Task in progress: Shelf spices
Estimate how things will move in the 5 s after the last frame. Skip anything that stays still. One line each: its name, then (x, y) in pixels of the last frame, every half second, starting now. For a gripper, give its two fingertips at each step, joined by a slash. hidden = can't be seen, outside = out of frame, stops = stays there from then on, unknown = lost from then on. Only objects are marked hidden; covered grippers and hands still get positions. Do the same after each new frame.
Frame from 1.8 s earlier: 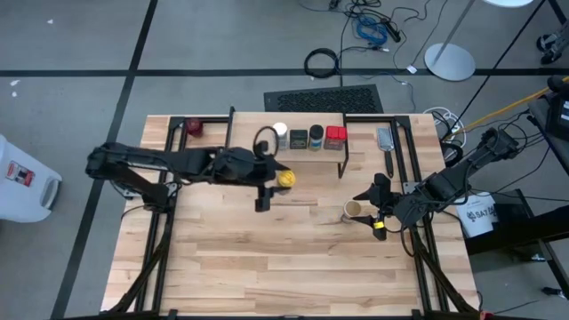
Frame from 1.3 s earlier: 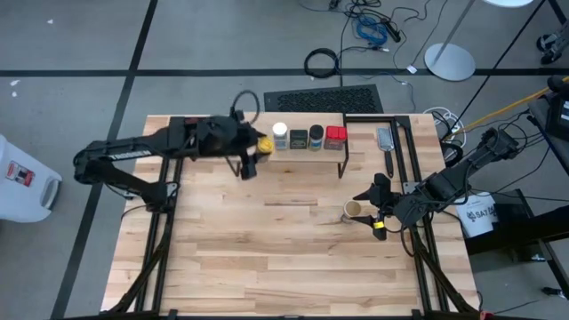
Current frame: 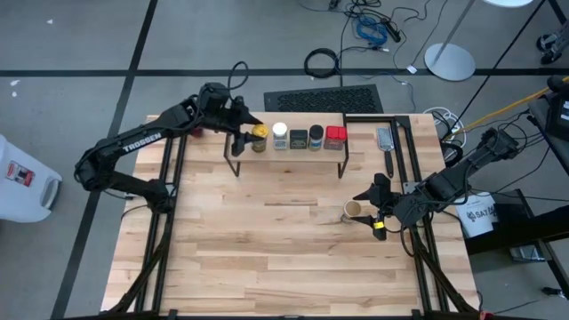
robot's left gripper: (262, 125)/(263, 138) (264, 124)/(265, 137) (267, 124)/(267, 137) (266, 126)/(266, 139) (265, 125)/(266, 140) (254, 114)/(258, 130) (249, 133)/(254, 147) (253, 139)/(259, 153) (253, 137)/(259, 152) (250, 131)/(257, 146) (245, 127)/(252, 141)

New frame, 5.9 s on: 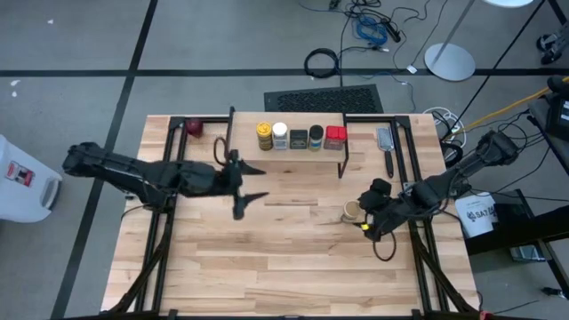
tan-lid spice jar: (351, 212) (351, 212) (351, 212) (352, 212) (350, 215) (341, 217) (333, 216) stops
robot's left gripper: (266, 172)/(268, 192) (275, 179)/(277, 200) (276, 182)/(277, 204) (277, 185)/(278, 207) (289, 189)/(291, 209) (296, 184)/(300, 204) (302, 184)/(303, 212) (321, 200)/(320, 227) (329, 199)/(331, 226) (330, 201)/(330, 224) (330, 204)/(330, 223)
robot's right gripper: (353, 223)/(358, 201) (350, 219)/(356, 196) (345, 223)/(349, 201) (345, 220)/(350, 203) (346, 219)/(350, 204) (338, 222)/(340, 206) (330, 222)/(330, 204) stops

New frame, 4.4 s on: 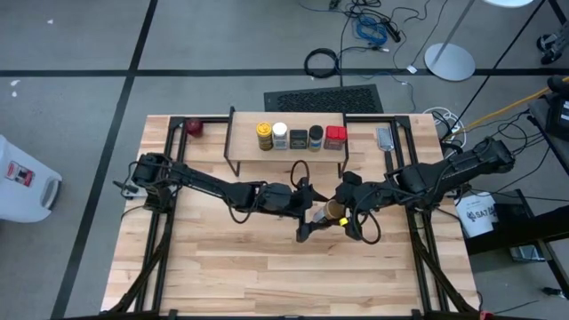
tan-lid spice jar: (329, 214) (329, 213) (330, 213) (328, 213) (321, 204) (300, 176) (269, 137) (253, 126) (243, 128) stops
robot's left gripper: (329, 201)/(330, 225) (330, 204)/(330, 222) (330, 204)/(330, 223) (330, 204)/(330, 223) (325, 202)/(324, 222) (298, 162)/(299, 184) (267, 127)/(272, 148) (251, 117)/(257, 136) (241, 120)/(246, 136) (240, 122)/(245, 137) (245, 124)/(250, 138)
robot's right gripper: (327, 221)/(327, 204) (327, 221)/(328, 203) (326, 220)/(327, 201) (330, 217)/(330, 193) (357, 193)/(359, 166) (358, 205)/(360, 181) (345, 230)/(344, 207) stops

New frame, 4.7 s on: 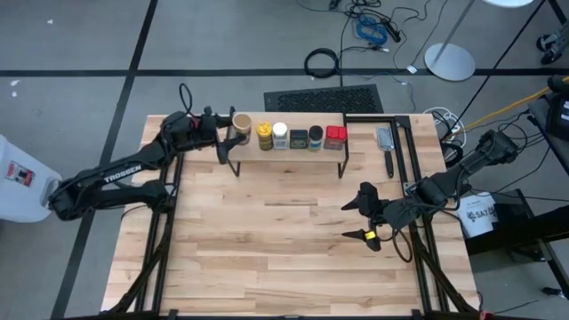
robot's left gripper: (240, 122)/(245, 137) (246, 124)/(250, 139) (244, 125)/(249, 140) (244, 128)/(248, 143) (243, 128)/(248, 144) (242, 125)/(248, 142) (236, 120)/(242, 138) (226, 126)/(231, 145) (225, 157)/(224, 170) (227, 185)/(227, 188) (235, 192)/(235, 193)
robot's right gripper: (343, 233)/(342, 210) (342, 234)/(341, 210) (342, 234)/(341, 210) (342, 234)/(341, 210) (342, 234)/(341, 210) (342, 234)/(341, 210) (342, 234)/(341, 210) (341, 228)/(340, 204) (340, 216)/(340, 200) (342, 203)/(342, 203) (339, 208)/(339, 208)

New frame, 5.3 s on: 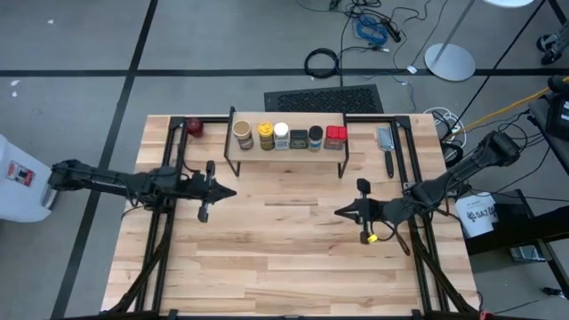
robot's right gripper: (335, 211)/(335, 211) (337, 216)/(337, 216) (339, 210)/(339, 210) (339, 209)/(339, 209) (342, 208)/(342, 208) (348, 206)/(348, 206) (354, 203)/(354, 203) (358, 203)/(358, 203) (360, 201)/(360, 201) (358, 195)/(358, 195) (357, 189)/(357, 189)

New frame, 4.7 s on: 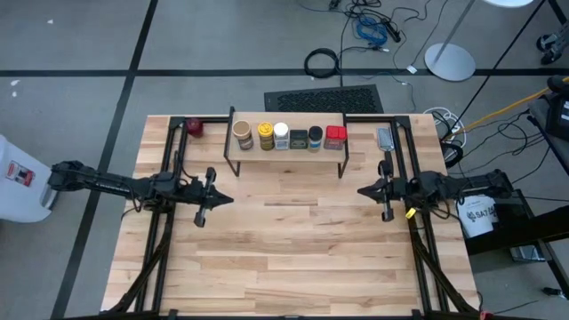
robot's left gripper: (234, 201)/(234, 201) (234, 201)/(234, 201) (235, 197)/(235, 197) (231, 194)/(231, 194) (226, 192)/(226, 192) stops

